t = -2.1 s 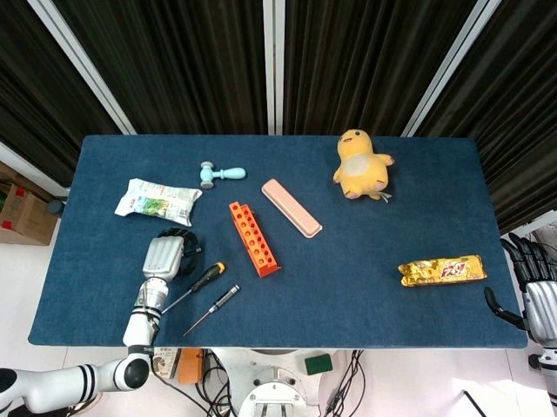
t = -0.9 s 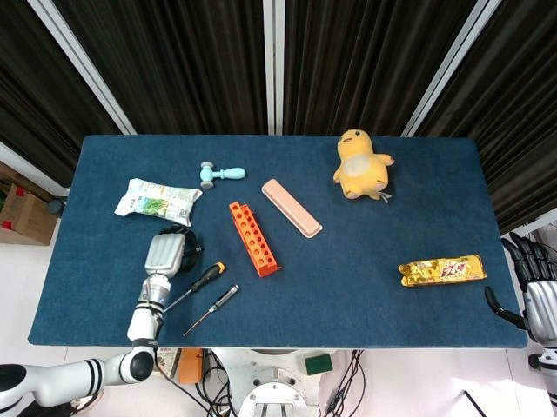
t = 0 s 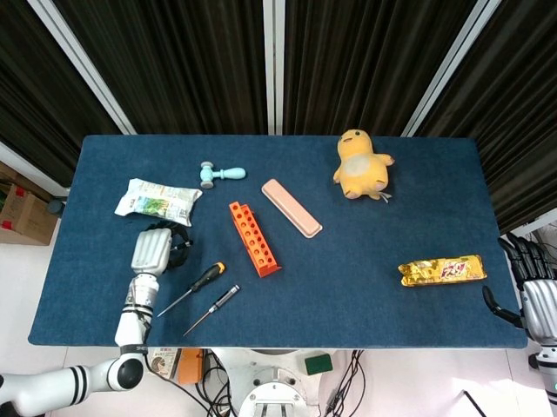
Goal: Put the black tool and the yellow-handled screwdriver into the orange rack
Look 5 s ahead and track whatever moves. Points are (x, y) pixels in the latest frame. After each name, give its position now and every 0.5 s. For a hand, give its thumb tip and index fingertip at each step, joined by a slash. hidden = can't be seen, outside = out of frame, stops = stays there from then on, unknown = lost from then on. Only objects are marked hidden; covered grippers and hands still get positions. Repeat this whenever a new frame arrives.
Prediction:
small black tool: (182, 247) (170, 223) (203, 210) (232, 209) (236, 208) stops
left robot hand: (187, 248)/(187, 241) (170, 223)/(169, 215) (204, 211)/(204, 203) (233, 210)/(232, 202) (236, 208)/(236, 201) (238, 208)/(238, 201) (238, 214)/(237, 202) (228, 221)/(226, 188) (211, 249)/(209, 223) (211, 275)/(206, 260) (214, 278)/(210, 263)

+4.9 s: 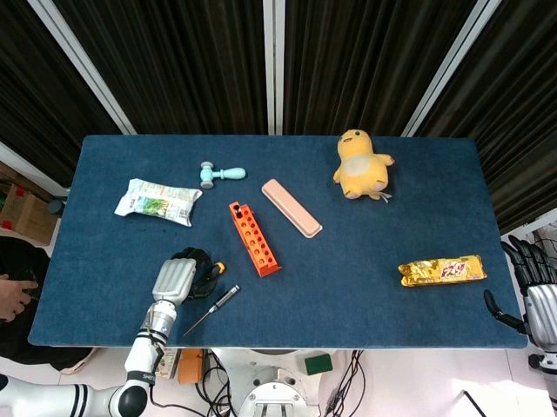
yellow-and-black-handled screwdriver: (200, 282) (201, 281) (199, 280) (197, 272) (188, 255) (178, 239) (189, 231) (223, 223) (252, 215) stops
left robot hand: (214, 278)/(210, 262) (213, 277)/(211, 265) (213, 277)/(211, 266) (210, 274)/(211, 262) (197, 260)/(197, 245) (183, 244)/(182, 228) (194, 235)/(191, 219) (227, 227)/(225, 209) (257, 219)/(254, 201) (254, 218)/(252, 200) (252, 220)/(249, 201)

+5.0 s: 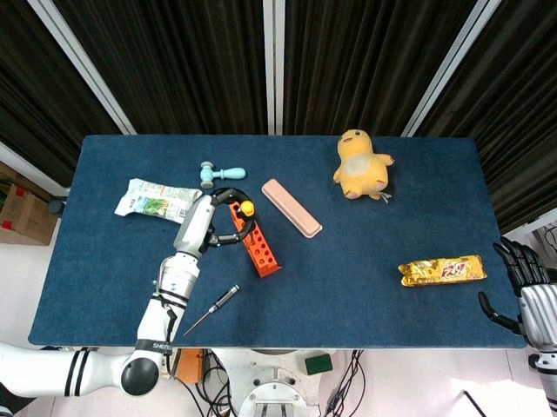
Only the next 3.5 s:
yellow-and-black-handled screwdriver: (249, 215) (249, 219) (252, 229) (254, 235) (256, 240) stops
left robot hand: (252, 220)/(249, 201) (251, 223)/(249, 205) (254, 234)/(253, 217) (256, 241)/(254, 222) (257, 246)/(256, 227) (255, 248)/(255, 227) (249, 250)/(252, 224) (196, 256)/(195, 217)

